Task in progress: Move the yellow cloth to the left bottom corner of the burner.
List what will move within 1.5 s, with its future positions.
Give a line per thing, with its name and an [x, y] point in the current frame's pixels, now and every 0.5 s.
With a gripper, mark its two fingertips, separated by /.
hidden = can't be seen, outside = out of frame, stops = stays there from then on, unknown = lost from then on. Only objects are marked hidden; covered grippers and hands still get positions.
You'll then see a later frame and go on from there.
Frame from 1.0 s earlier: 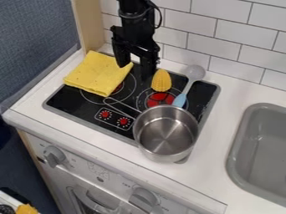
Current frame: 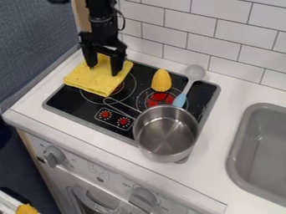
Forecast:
yellow cloth: [98, 73] [93, 83] [88, 92] [75, 99]
black robot gripper: [92, 67]/[115, 75] [88, 77]/[110, 86] [83, 87]/[106, 96] [68, 94]/[91, 103]

